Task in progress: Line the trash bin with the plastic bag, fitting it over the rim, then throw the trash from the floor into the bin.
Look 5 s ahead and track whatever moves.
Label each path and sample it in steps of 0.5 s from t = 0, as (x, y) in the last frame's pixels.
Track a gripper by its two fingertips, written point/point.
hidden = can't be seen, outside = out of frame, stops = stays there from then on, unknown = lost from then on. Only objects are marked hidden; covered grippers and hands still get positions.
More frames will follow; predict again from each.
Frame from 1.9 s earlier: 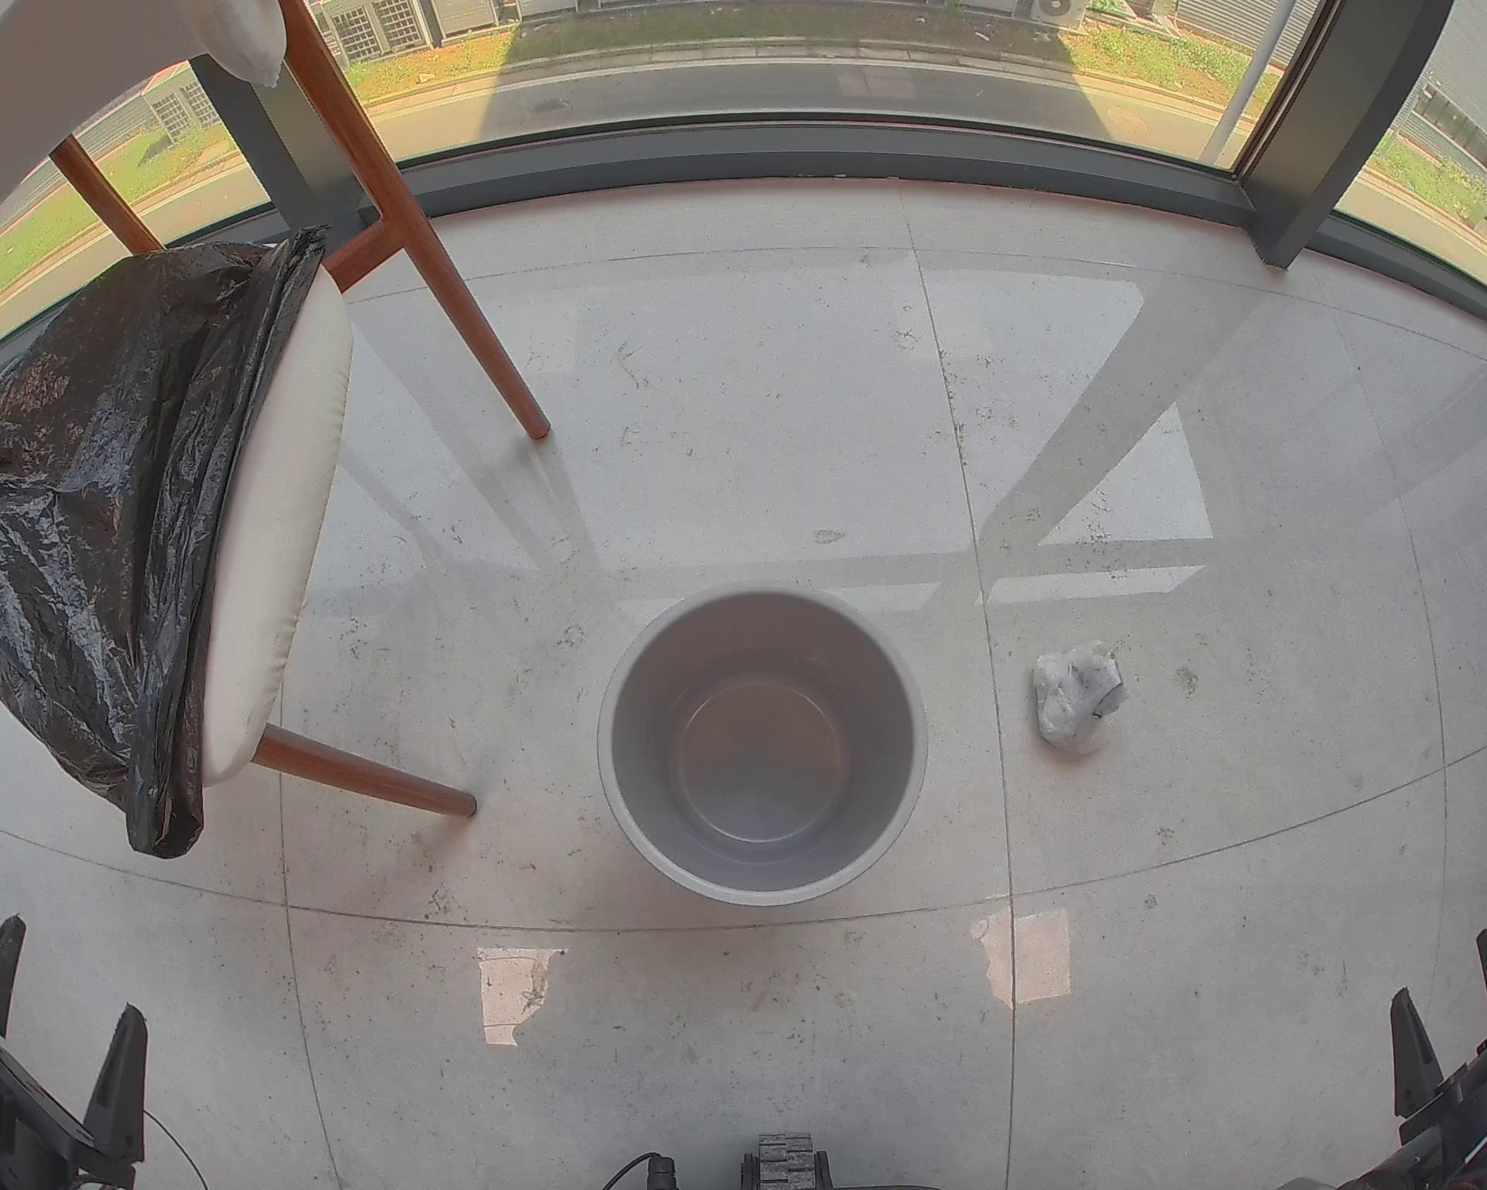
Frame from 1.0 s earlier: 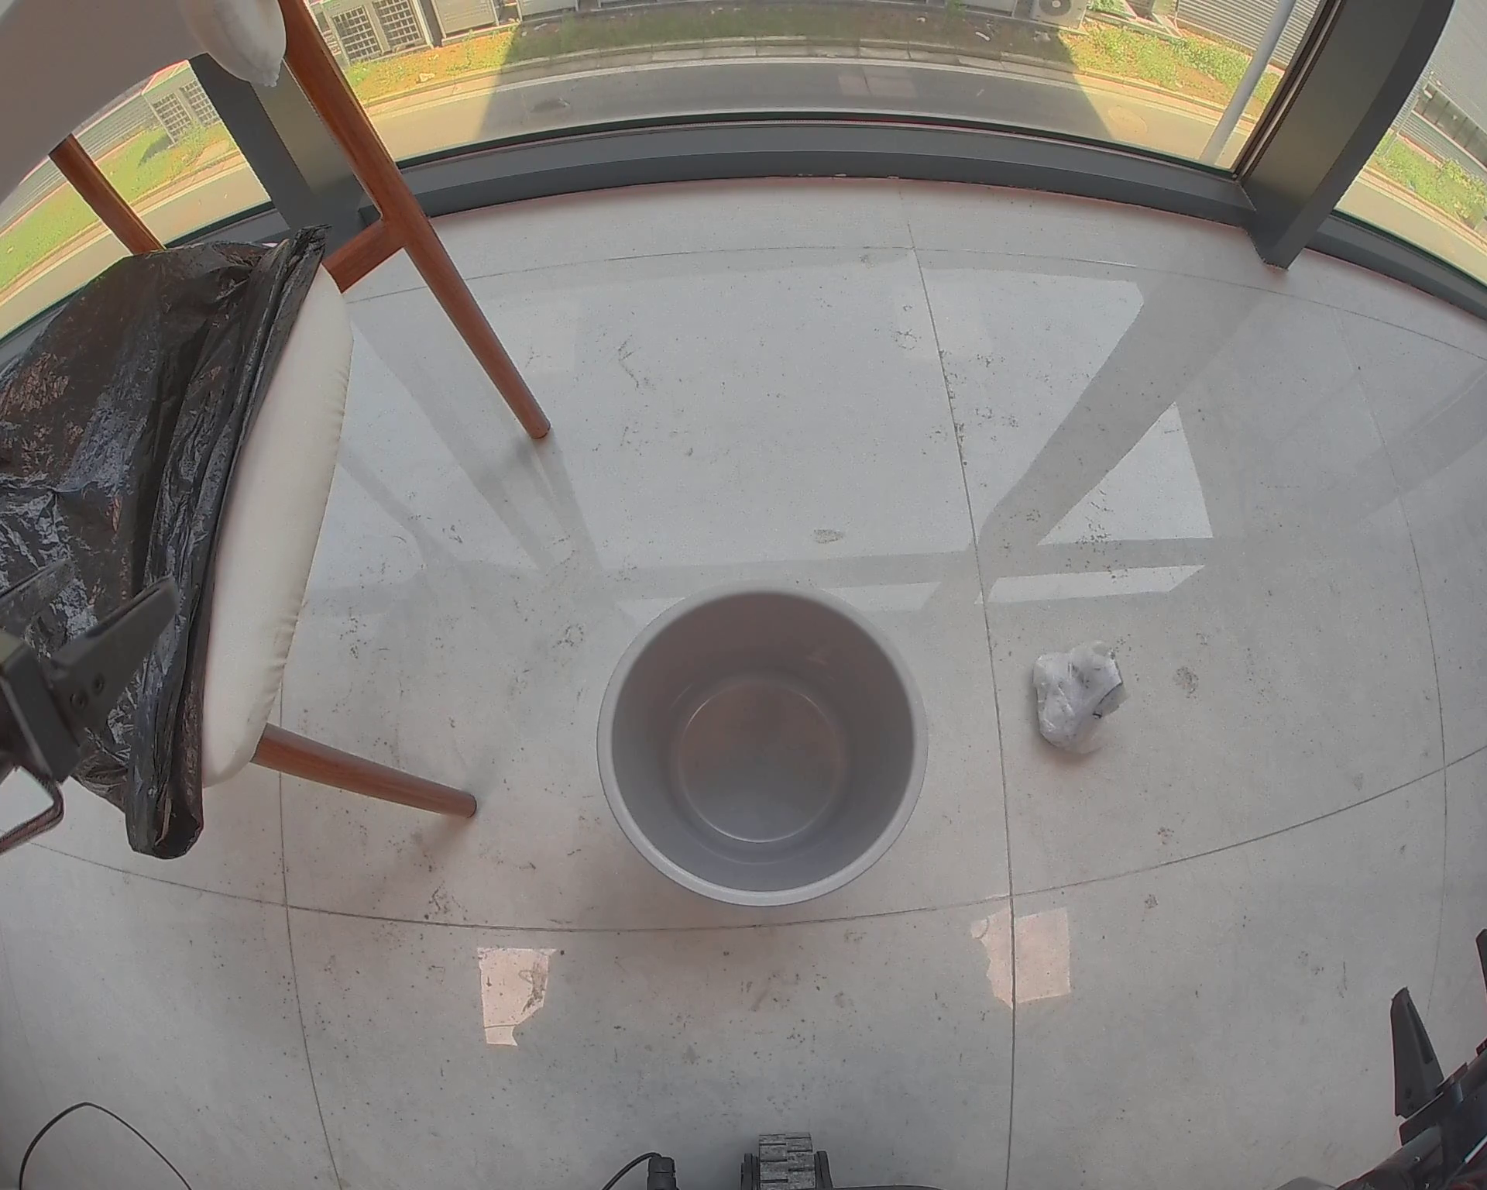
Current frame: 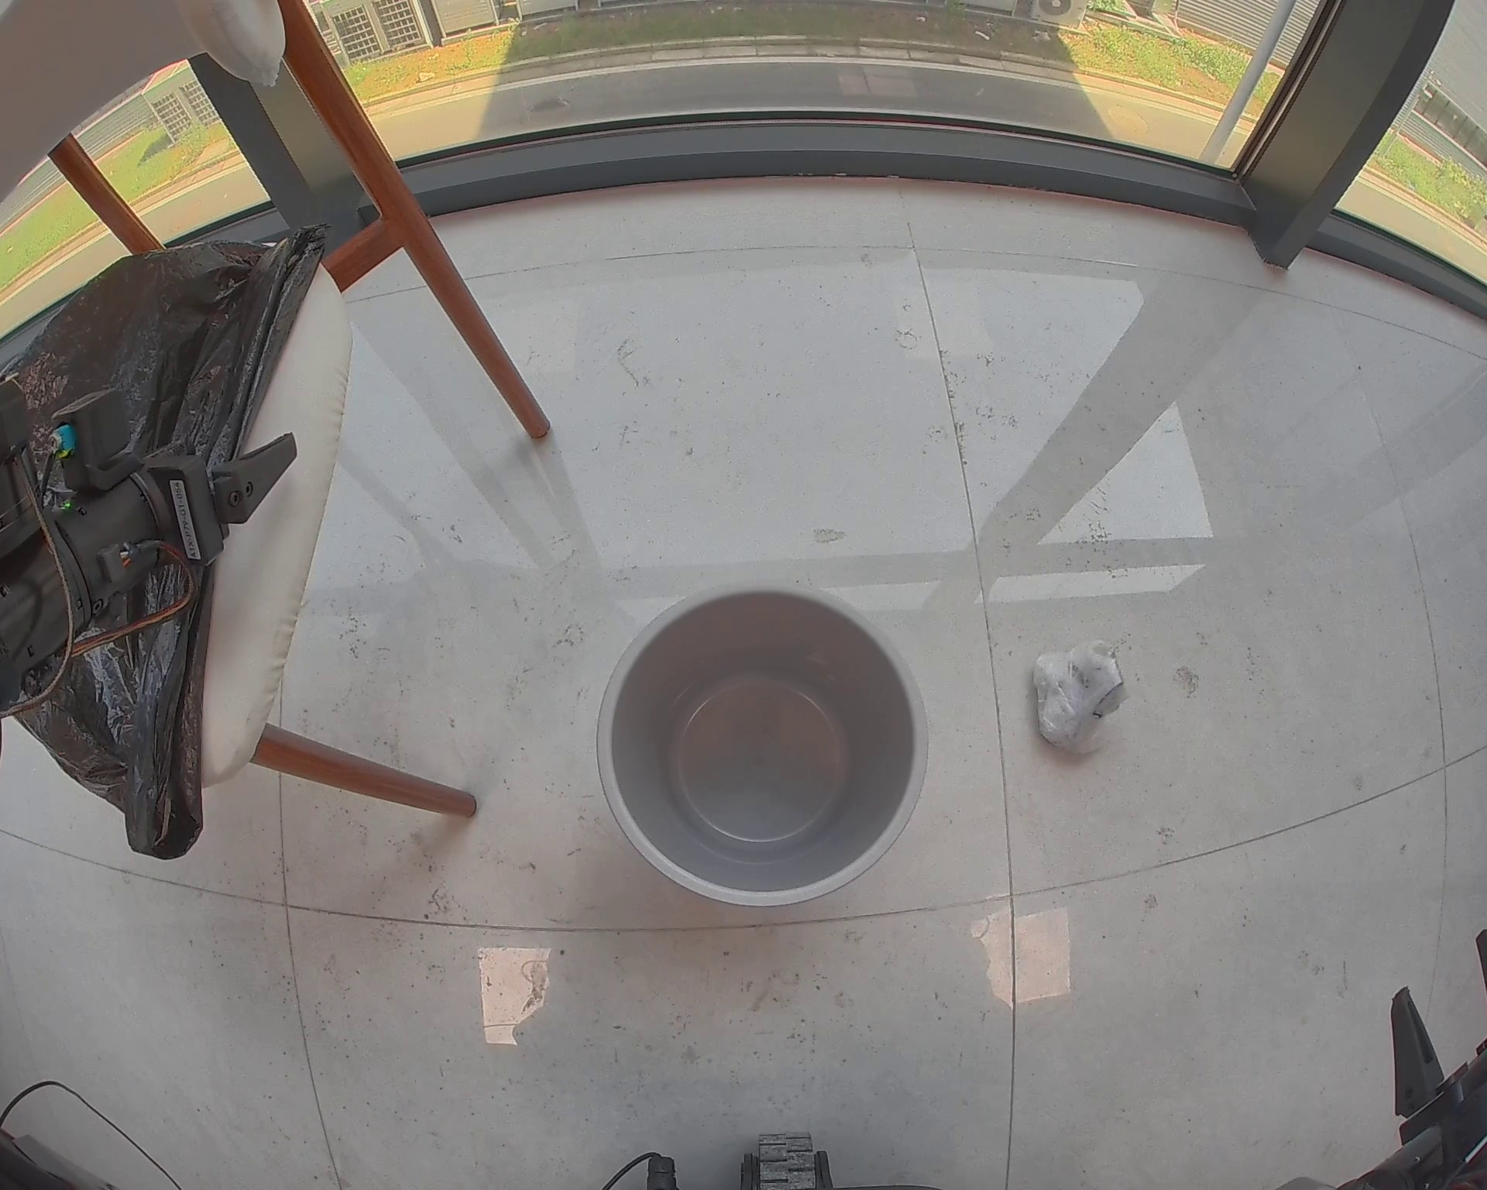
black plastic bag: (126, 516) (132, 519) (138, 522) (144, 525) (163, 559) (194, 581) (269, 559) (369, 555) (533, 604) (734, 691) (836, 751)
robot's left gripper: (178, 453)/(283, 445) (199, 451)/(274, 446) (234, 453)/(241, 453) (262, 486)/(267, 484) (273, 490)/(276, 485) (304, 487)/(306, 481) (392, 472)/(393, 465) (524, 566)/(523, 560) (724, 742)/(729, 742) (977, 794)/(987, 796) (1038, 853)/(1049, 855)

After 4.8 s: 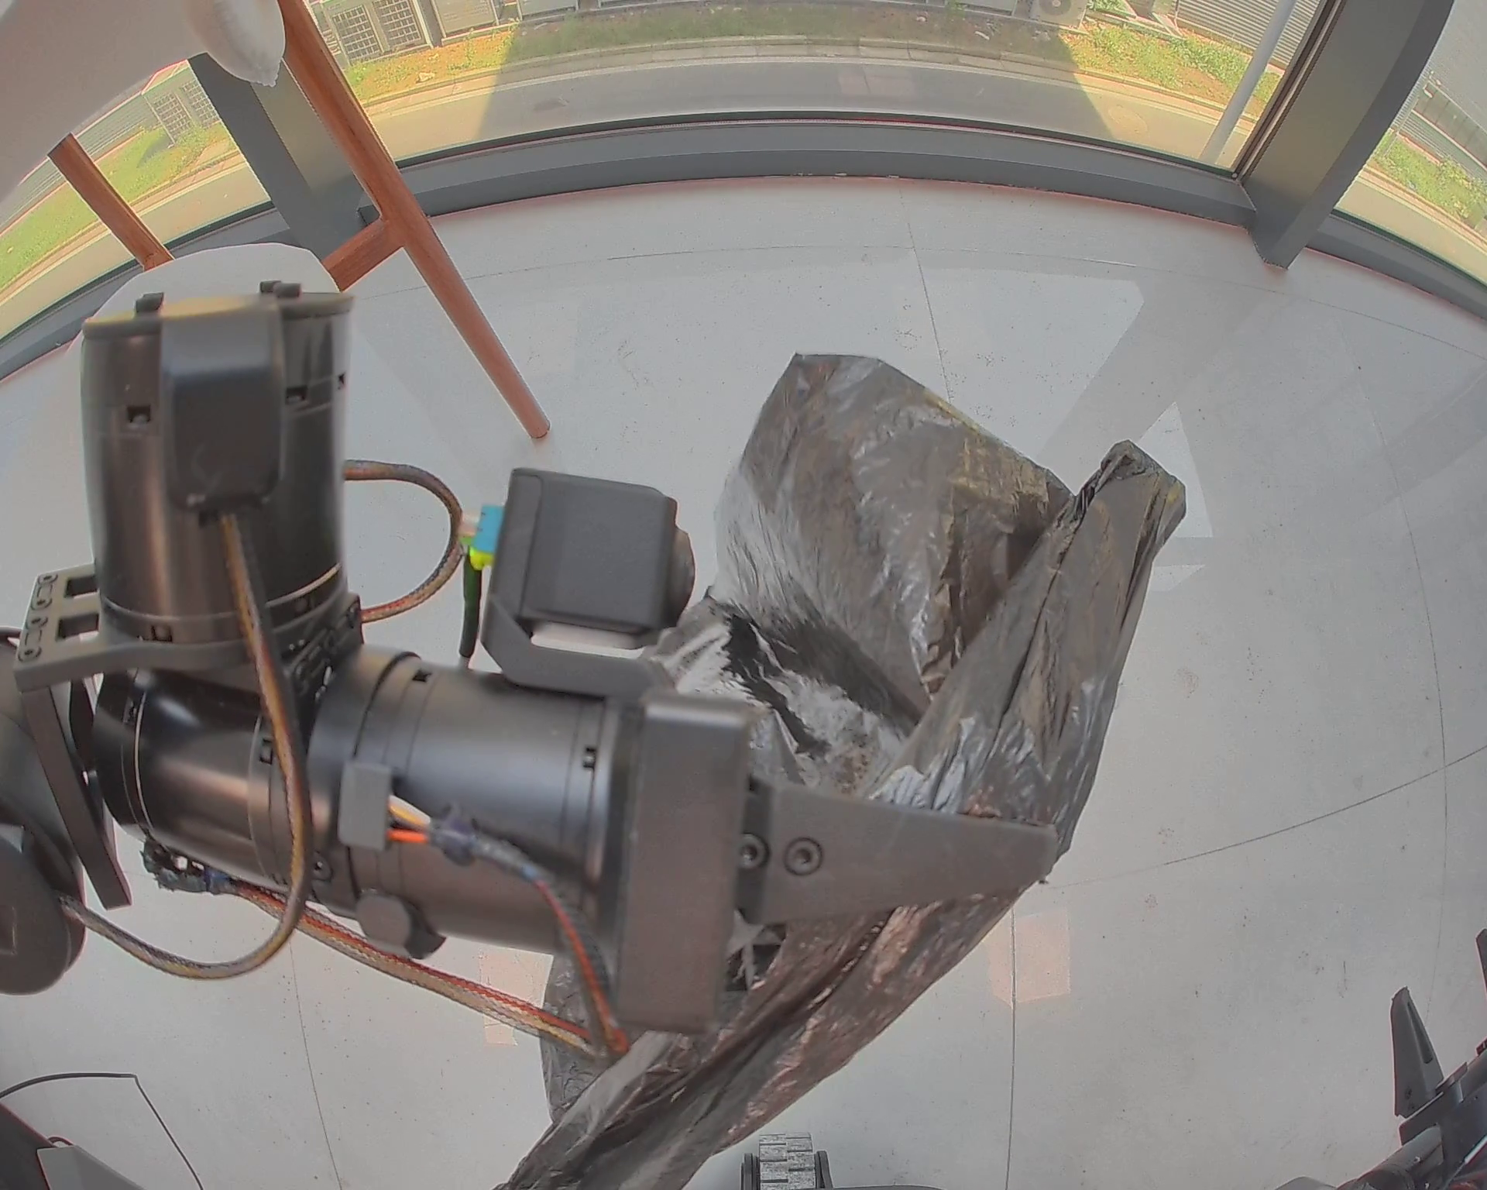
black plastic bag: (855, 744) (807, 762) (760, 780) (726, 777) (709, 748) (745, 759) (752, 762) (754, 765) (771, 770) (768, 763) (761, 758)
robot's left gripper: (1036, 840)/(1047, 842) (1028, 872)/(1038, 874) (939, 814)/(948, 817) (817, 726)/(825, 734) (739, 747)/(742, 758) (810, 797)/(813, 809) (807, 807)/(810, 818) (807, 806)/(810, 818) (786, 798)/(789, 809) stops
robot's right gripper: (1401, 996)/(1480, 942) (1451, 954)/outside outside (1280, 528)/(1295, 569) (1094, 589)/(1161, 625) (920, 716)/(1025, 720) (865, 700)/(982, 708) (869, 733)/(988, 734) (926, 752)/(1043, 753) (971, 665)/(1083, 664) (940, 634)/(1048, 634)

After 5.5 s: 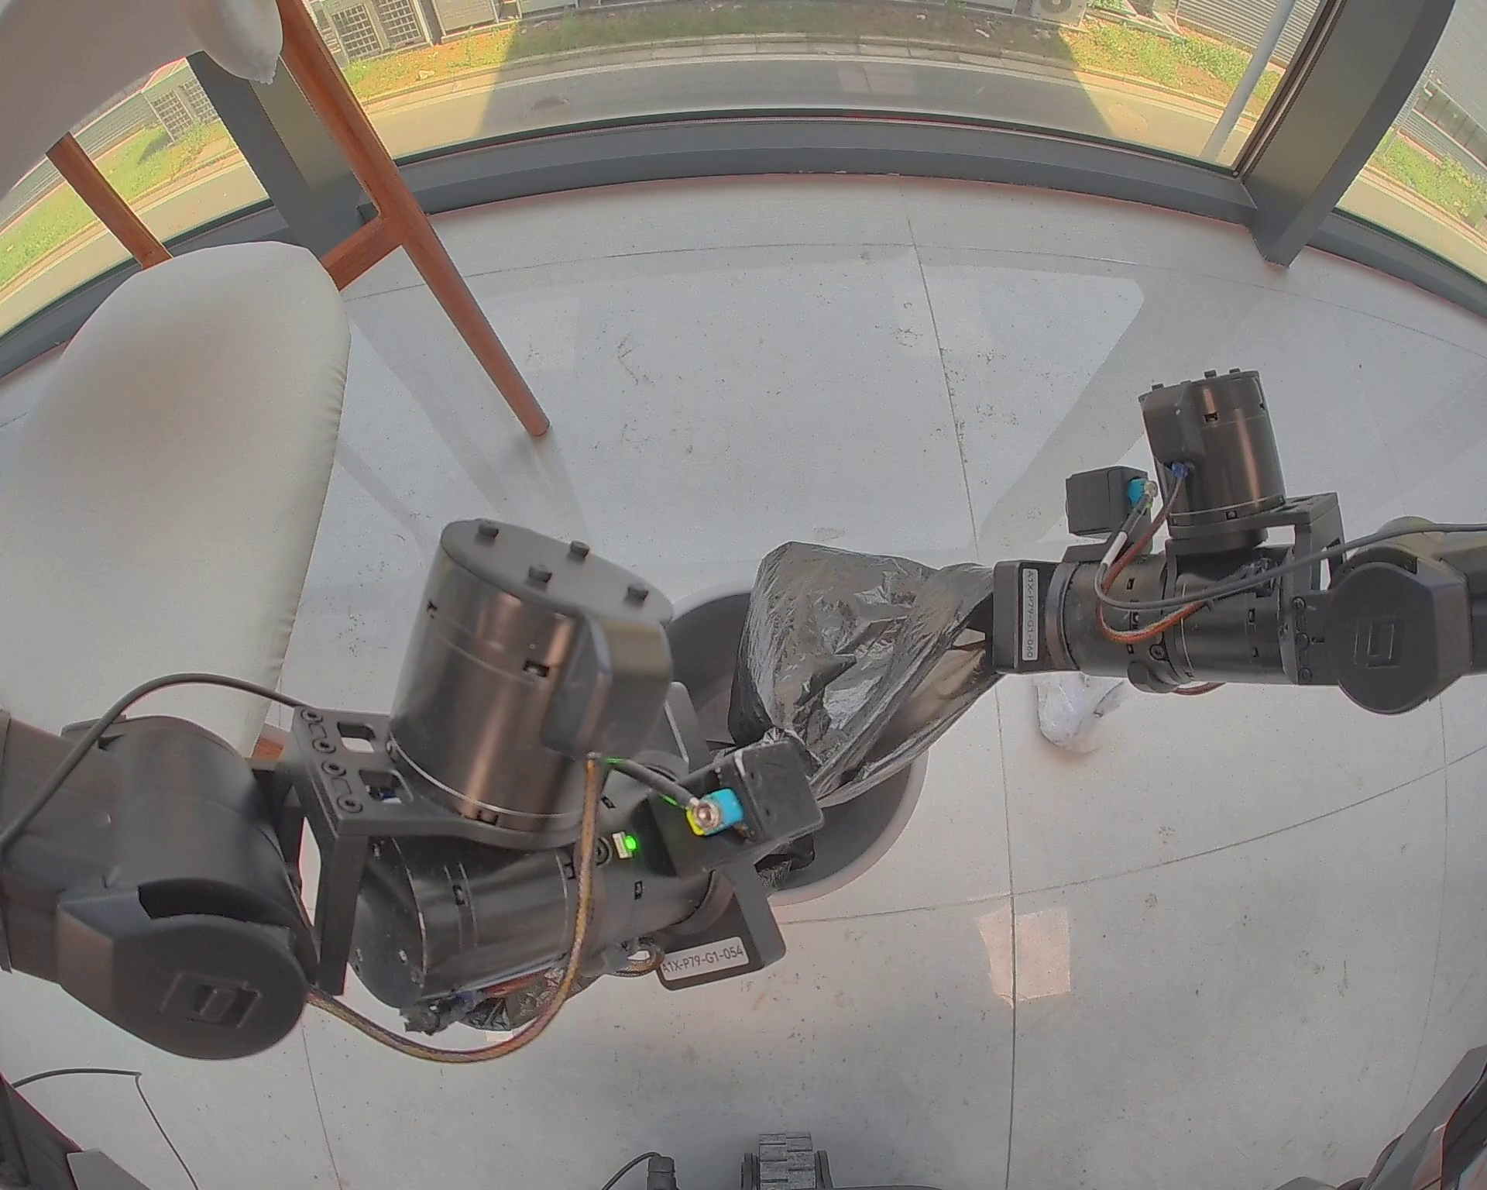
black plastic bag: (757, 758) (741, 755) (734, 742) (754, 737) (758, 749) (760, 753) (760, 753) (769, 753) (816, 768) (818, 764) (803, 742)
robot's left gripper: (782, 800)/(786, 811) (774, 814)/(778, 824) (730, 709)/(735, 718) (684, 687)/(690, 695) (695, 711)/(701, 718) (684, 724)/(715, 768) (687, 670)/(782, 802) (729, 743)/(733, 749) (814, 743)/(819, 748) (836, 769)/(841, 774) (758, 656)/(763, 660)
robot's right gripper: (959, 619)/(964, 620) (909, 598)/(914, 598) (862, 528)/(867, 529) (821, 493)/(827, 494) (832, 532)/(838, 533) (835, 532)/(841, 533) (836, 531)/(842, 531) (852, 536)/(857, 536) (958, 611)/(964, 610) (970, 604)/(975, 604) (927, 584)/(932, 583)

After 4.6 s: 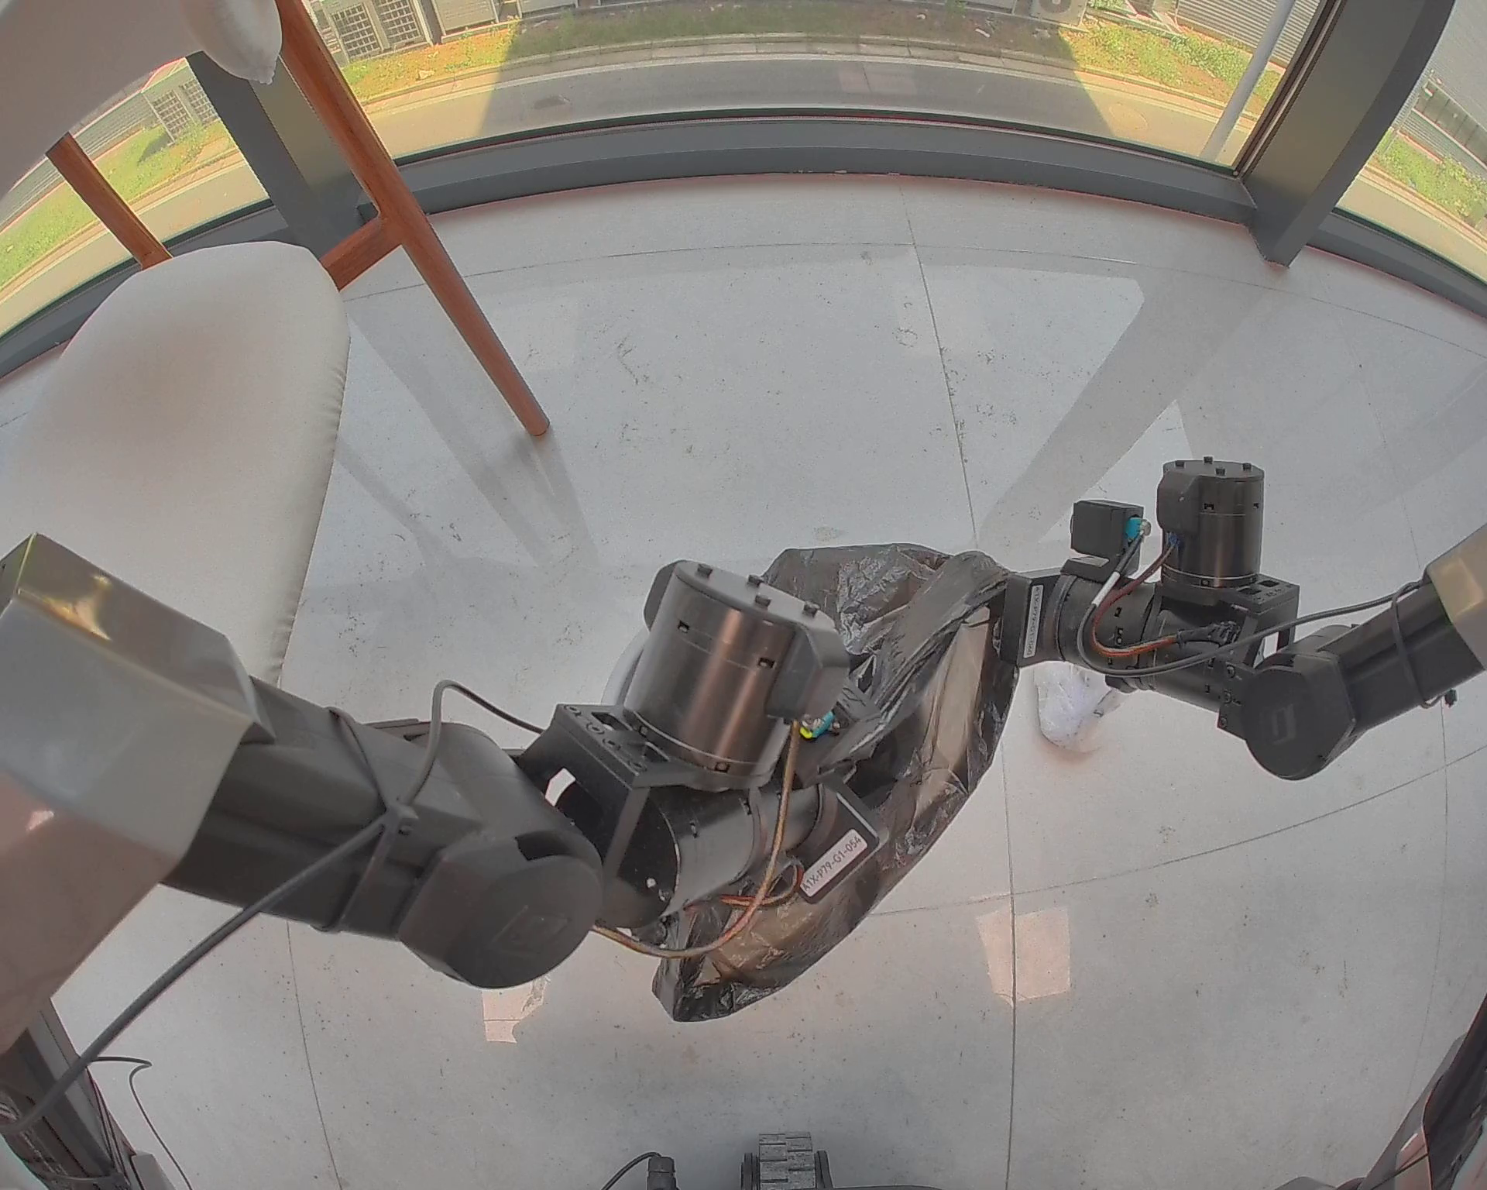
black plastic bag: (815, 762) (800, 737) (791, 728) (781, 722) stops
robot's left gripper: (832, 759)/(837, 764) (747, 639)/(753, 643) (710, 603)/(716, 607) (630, 568)/(635, 571) (568, 568)/(573, 571) (506, 558)/(610, 620) (451, 590)/(557, 673) (519, 693)/(658, 724) (606, 786)/(751, 766) (636, 769)/(774, 748) (635, 765)/(769, 742)
robot's right gripper: (963, 586)/(967, 585) (918, 572)/(926, 571) (887, 600)/(973, 582) (958, 553)/(1038, 542) (1019, 548)/(1092, 540) (1031, 546)/(1104, 539) (1045, 564)/(1116, 555) (1046, 566)/(1118, 557) stops

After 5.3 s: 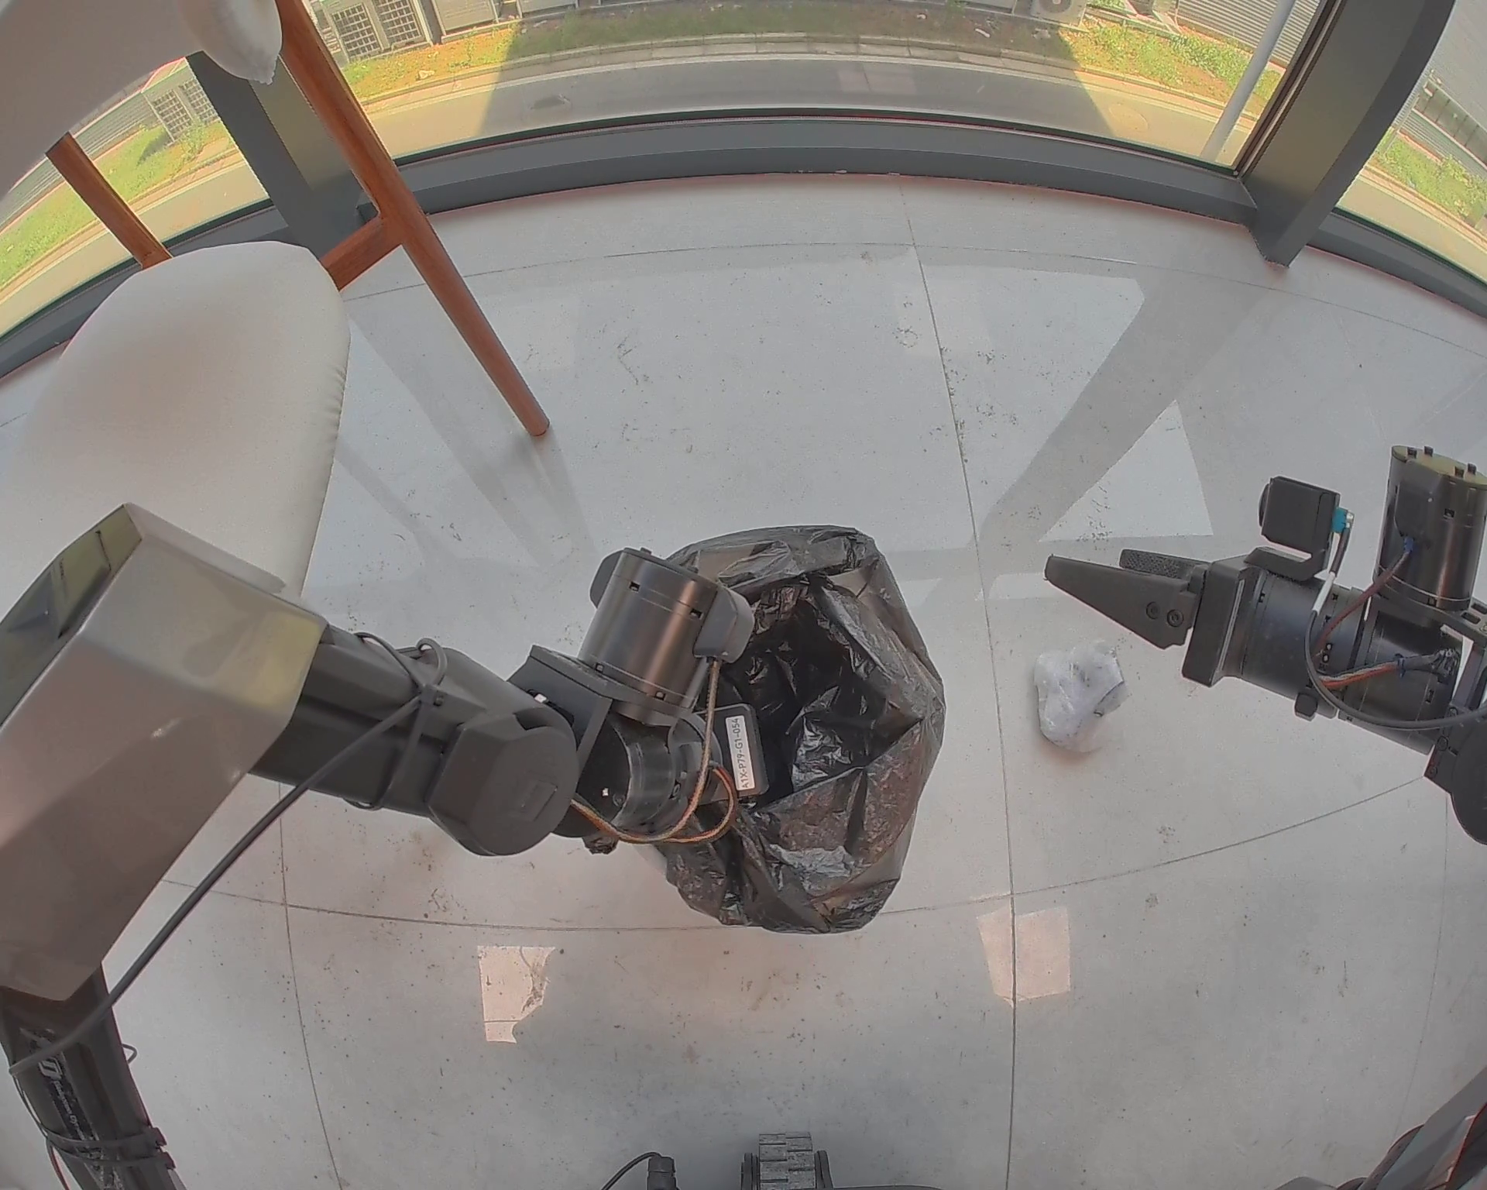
black plastic bag: (778, 727) (769, 718) (747, 725) (745, 737) (754, 741) stops
robot's left gripper: (683, 762)/(726, 755) (675, 738)/(681, 737) (528, 738)/(533, 737) (498, 775)/(531, 773) (488, 819)/(624, 818) (564, 816)/(696, 808) (594, 842)/(600, 842) (541, 840)/(547, 840) (466, 898)/(593, 900) (455, 860)/(579, 871) (451, 801)/(575, 803)
robot's right gripper: (1053, 572)/(1124, 564) (1065, 565)/(1135, 560) (1064, 563)/(1134, 558) (1064, 564)/(1134, 558) (1064, 569)/(1134, 563) (1064, 568)/(1134, 562) (1063, 568)/(1134, 562) (1062, 570)/(1133, 564) (1083, 570)/(1153, 568) (1143, 584)/(1210, 591) (1159, 586)/(1227, 598)

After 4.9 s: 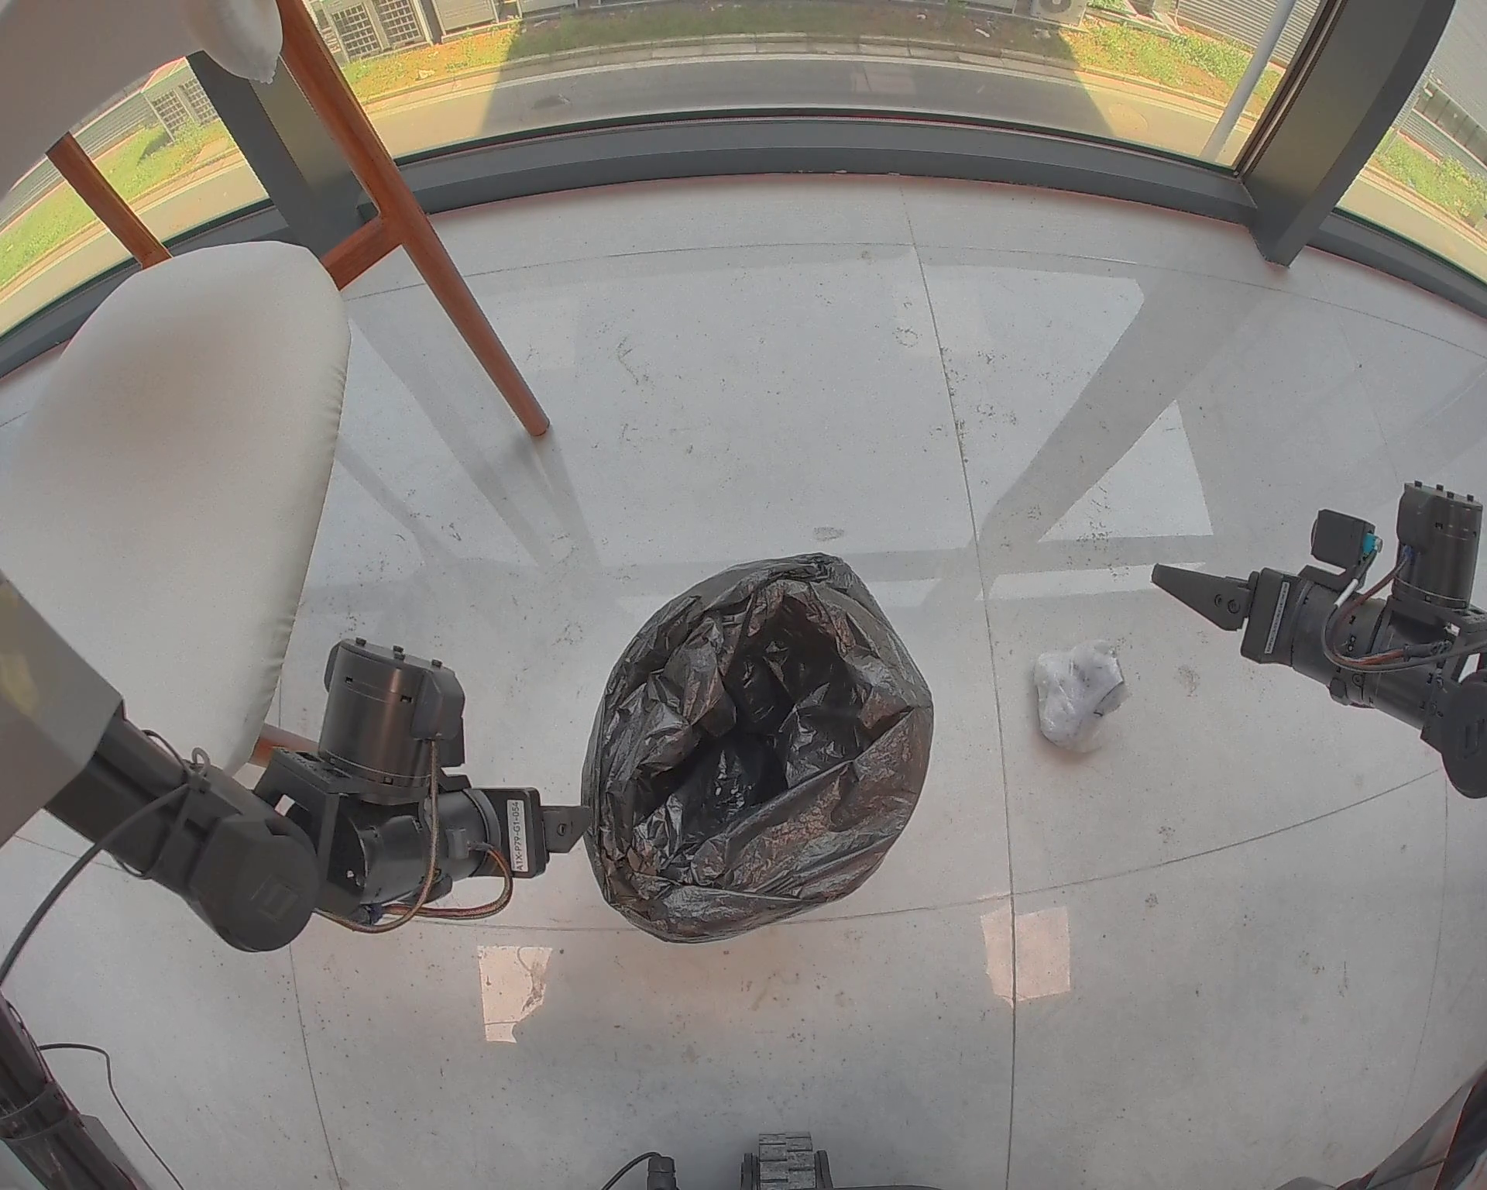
crumpled white paper: (1078, 695) (1078, 695) (1078, 695) (1097, 662) (1117, 630) (1136, 597) (1000, 599) (852, 626) (781, 690) (762, 725) (762, 734)
robot's left gripper: (457, 814)/(578, 816) (400, 681)/(531, 670) (316, 589)/(443, 564) (279, 580)/(401, 555) (258, 579)/(378, 550) (251, 569)/(370, 546) (260, 564)/(378, 552) (259, 574)/(377, 565) (245, 574)/(360, 562) (172, 574)/(274, 550) (62, 754)/(140, 761)
robot's right gripper: (1160, 578)/(1227, 589) (1128, 649)/(1199, 645) (1099, 648)/(1170, 643) (1074, 663)/(1142, 658) (1093, 677)/(1100, 676) (1140, 573)/(1147, 574) (1021, 542)/(1030, 541) (839, 597)/(850, 594) (758, 624)/(850, 600) (1010, 473)/(1103, 484) (1382, 654)/(1437, 638)

